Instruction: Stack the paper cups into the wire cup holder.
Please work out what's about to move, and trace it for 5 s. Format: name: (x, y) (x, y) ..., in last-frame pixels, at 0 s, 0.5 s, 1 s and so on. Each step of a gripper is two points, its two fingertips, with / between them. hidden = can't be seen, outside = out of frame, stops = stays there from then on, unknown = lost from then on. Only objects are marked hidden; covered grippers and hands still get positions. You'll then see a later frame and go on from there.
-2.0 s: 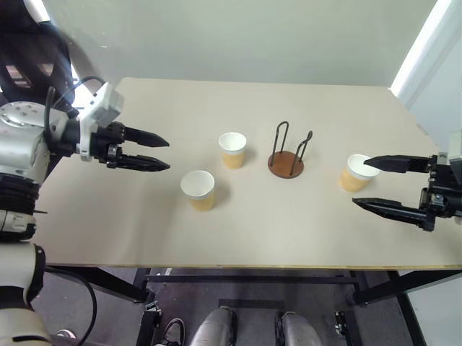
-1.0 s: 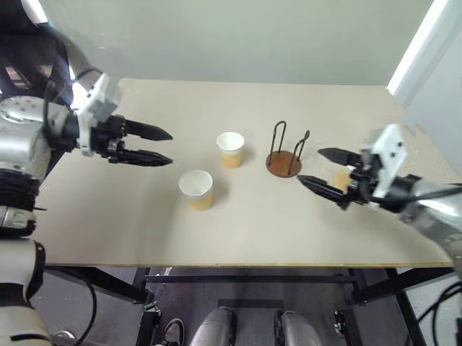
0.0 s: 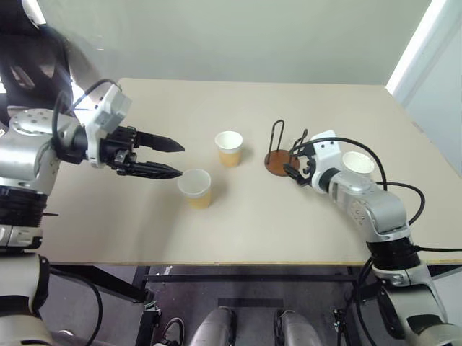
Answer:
wire cup holder with wooden base: (284, 154) (281, 153) (274, 167) (261, 199) (254, 221) (258, 223) stops
left gripper: (186, 150)/(183, 174) (185, 154)/(182, 179) (185, 155)/(183, 180) (188, 152)/(186, 176) (191, 151)/(189, 174) (188, 151)/(186, 174) (188, 151)/(186, 174) (188, 148)/(186, 172) (193, 151)/(192, 174) (191, 158)/(188, 181) (183, 159)/(181, 182)
right gripper: (297, 149)/(283, 167) (282, 149)/(274, 160) (269, 162)/(266, 167) (258, 197)/(257, 203) (254, 223)/(253, 230) (258, 224)/(260, 234) (258, 216)/(262, 239) (313, 210)/(317, 241) (374, 143)/(366, 172) (350, 164)/(345, 185) (347, 170)/(339, 188)

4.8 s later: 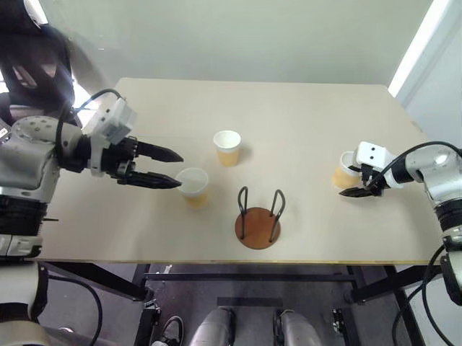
yellow paper cup: (351, 169) (348, 172) (392, 117) (354, 99) (299, 103) (243, 166) (256, 182) (258, 189) (259, 196) (258, 209) (257, 219)
left gripper: (184, 161)/(182, 184) (183, 156)/(180, 180) (156, 153)/(154, 182) (157, 162)/(158, 189) (158, 171)/(162, 195) (162, 171)/(165, 195) (162, 171)/(165, 195) (162, 170)/(166, 195) (163, 162)/(168, 187) (168, 125)/(173, 150) (208, 114)/(210, 139)
right gripper: (348, 167)/(339, 193) (345, 173)/(339, 181) (396, 115)/(383, 128) (369, 92)/(352, 110) (318, 93)/(299, 113) (250, 161)/(235, 175) (260, 177)/(248, 191) (262, 186)/(251, 200) (264, 187)/(255, 203) (277, 153)/(269, 186) (305, 132)/(292, 171)

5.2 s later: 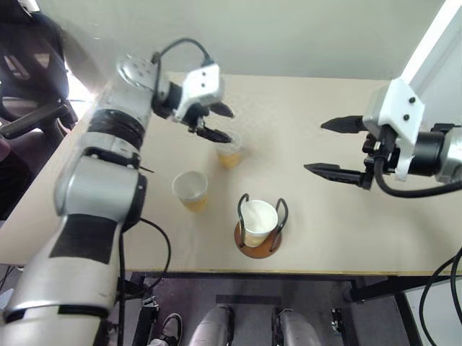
wire cup holder with wooden base: (259, 230) (266, 231) (265, 222) (266, 222) (268, 222) (269, 225) (269, 227) (272, 225) stops
yellow paper cup: (258, 223) (266, 223) (264, 215) (266, 215) (267, 216) (268, 218) (268, 220) (271, 218) (271, 219) stops
yellow paper cup: (229, 149) (235, 149) (235, 149) (237, 148) (240, 137) (245, 110) (251, 97) (267, 147) (271, 170) (274, 183) (276, 196)
yellow paper cup: (191, 191) (199, 191) (201, 187) (203, 187) (203, 187) (203, 187) (201, 188) (206, 187) stops
left gripper: (234, 117)/(232, 141) (230, 122)/(230, 146) (237, 137)/(236, 158) (240, 146)/(240, 165) (242, 140)/(244, 155) (244, 111)/(251, 127) (248, 95)/(256, 113) (258, 140)/(265, 161) (264, 163)/(268, 184) (268, 176)/(269, 196) (271, 189)/(270, 207)
right gripper: (320, 126)/(303, 166) (330, 131)/(310, 169) (325, 138)/(305, 177) (322, 147)/(303, 185) (327, 151)/(308, 190) (341, 150)/(322, 193) (348, 151)/(330, 197) (343, 157)/(326, 208) (342, 159)/(322, 211) (344, 160)/(322, 213) (346, 162)/(321, 215)

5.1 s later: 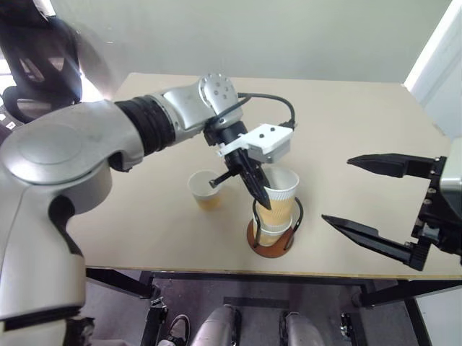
wire cup holder with wooden base: (272, 228) (270, 227) (268, 226) (268, 226) (267, 227) (265, 227) (264, 223) (265, 222) (266, 224) (266, 227) (266, 228)
yellow paper cup: (272, 222) (270, 221) (268, 220) (268, 219) (267, 219) (265, 220) (264, 216) (265, 215) (266, 217) (266, 220) (266, 221)
yellow paper cup: (276, 198) (275, 200) (272, 205) (270, 213) (267, 214) (265, 214) (264, 211) (265, 210) (266, 211) (267, 214) (267, 216)
yellow paper cup: (206, 190) (206, 190) (207, 190) (207, 190) (205, 191) (202, 191) (203, 189) (205, 188) (221, 176) (257, 152) (280, 169)
left gripper: (272, 192)/(271, 210) (270, 195)/(268, 211) (274, 195)/(263, 212) (276, 179)/(253, 202) (230, 138)/(222, 164) (197, 149)/(191, 175) (206, 183)/(195, 208) (209, 188)/(201, 208) (225, 174)/(224, 186) (254, 146)/(257, 159) (277, 165)/(277, 178)
right gripper: (346, 162)/(321, 216) (348, 163)/(322, 216) (349, 163)/(323, 216) (351, 163)/(325, 215) (353, 162)/(330, 214) (346, 161)/(329, 212) (340, 159)/(323, 209) (340, 161)/(323, 210) (342, 161)/(324, 211) (350, 163)/(329, 212) (369, 169)/(341, 216)

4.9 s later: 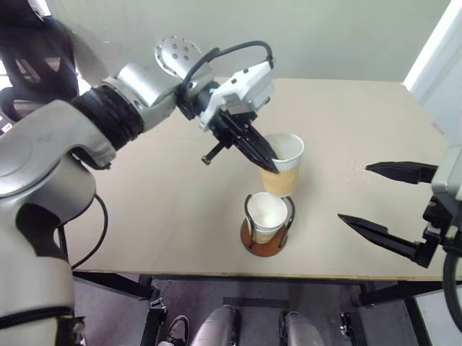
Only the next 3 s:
yellow paper cup: (281, 164) (274, 185) (271, 196) (270, 204) (267, 210) (266, 207) (264, 203)
left gripper: (279, 160)/(279, 173) (271, 185)/(269, 196) (269, 195)/(266, 205) (272, 204)/(262, 213) (288, 169)/(267, 195) (228, 164)/(221, 184) (177, 159)/(183, 174)
right gripper: (365, 168)/(338, 214) (385, 174)/(354, 224) (385, 174)/(353, 224) (385, 171)/(353, 222) (381, 170)/(351, 218) (380, 169)/(355, 208) (380, 169)/(360, 200)

